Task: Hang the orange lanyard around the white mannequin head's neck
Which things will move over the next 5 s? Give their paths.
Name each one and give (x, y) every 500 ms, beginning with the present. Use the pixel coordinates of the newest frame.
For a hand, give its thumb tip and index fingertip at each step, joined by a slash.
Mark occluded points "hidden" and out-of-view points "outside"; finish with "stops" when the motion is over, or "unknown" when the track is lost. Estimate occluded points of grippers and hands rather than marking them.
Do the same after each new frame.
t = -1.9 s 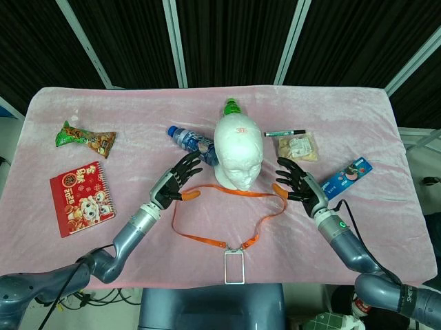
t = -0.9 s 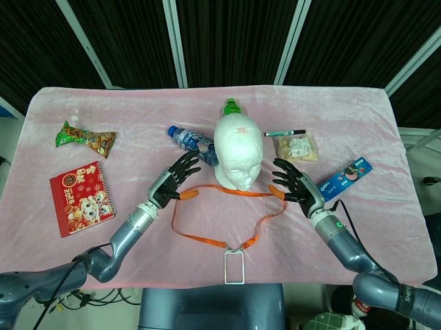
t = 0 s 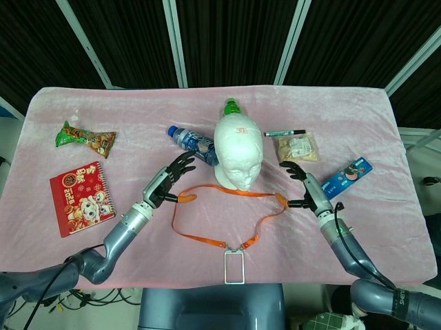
left robot hand: (196, 197)/(195, 152) (185, 197)/(181, 146) (174, 201)/(169, 147) (171, 200)/(165, 146) (170, 201)/(165, 147) (168, 199)/(163, 147) (167, 198)/(163, 150) (166, 195)/(167, 163) (165, 192)/(164, 171) (173, 190)/(171, 179) (186, 192)/(183, 180)
right robot hand: (276, 194)/(279, 164) (291, 197)/(294, 177) (276, 195)/(278, 183) (274, 197)/(276, 189) (276, 199)/(278, 193) (275, 198)/(277, 194) stops

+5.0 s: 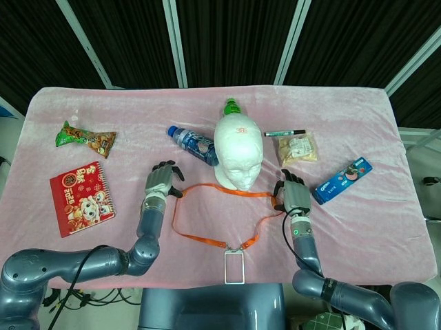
orange lanyard with badge holder: (230, 225) (230, 225) (230, 225) (230, 225) (230, 225) (230, 226) (233, 227) (240, 215) (245, 191) (242, 175) (242, 160)
left robot hand: (186, 192)/(183, 180) (187, 196)/(185, 188) (185, 195)/(183, 189) (185, 195)/(183, 191) (188, 196)/(186, 192) (187, 196)/(186, 193) (184, 197)/(184, 194) (185, 187)/(185, 185) (187, 160)/(187, 158) (189, 143)/(189, 140) (188, 128)/(188, 126)
right robot hand: (273, 197)/(275, 196) (275, 197)/(277, 195) (275, 197)/(277, 195) (274, 197)/(276, 195) (272, 197)/(274, 196) (274, 199)/(276, 197) (289, 197)/(291, 195) (300, 186)/(302, 185) (293, 172)/(295, 170) (285, 152)/(287, 149) (291, 129)/(293, 127)

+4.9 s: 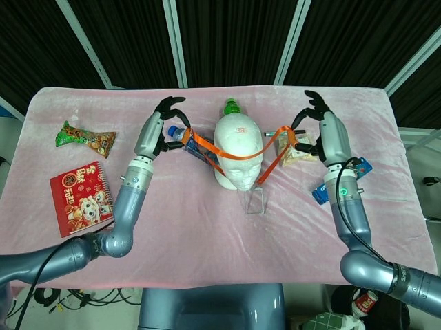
orange lanyard with badge holder: (242, 162) (242, 153) (237, 141) (236, 146) (236, 153) (236, 162) (237, 169) stops
left robot hand: (189, 129)/(189, 126) (183, 124)/(183, 122) (172, 120)/(172, 118) (175, 128)/(174, 126) (181, 138)/(179, 130) (186, 146)/(182, 126) (180, 152)/(173, 115) (134, 173)/(126, 132) (82, 206)/(70, 166) (68, 224)/(55, 186) (72, 229)/(59, 191)
right robot hand: (290, 131)/(292, 129) (293, 120)/(295, 118) (293, 111)/(294, 109) (287, 115)/(289, 113) (281, 117)/(283, 115) (277, 126)/(284, 110) (292, 143)/(307, 101) (345, 166)/(359, 124) (348, 193)/(352, 165) (306, 206)/(301, 187) (274, 211)/(267, 195)

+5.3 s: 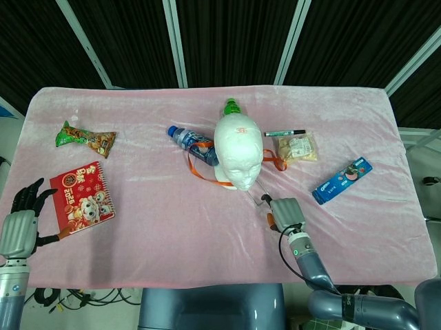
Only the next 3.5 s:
orange lanyard with badge holder: (237, 169) (237, 169) (237, 169) (237, 172) (238, 179) stops
right robot hand: (269, 214)/(262, 199) (265, 214)/(258, 201) (263, 220)/(255, 205) (261, 228)/(253, 213) (260, 240)/(250, 226) (259, 246)/(249, 230) (277, 249)/(268, 224) (300, 252)/(296, 214)

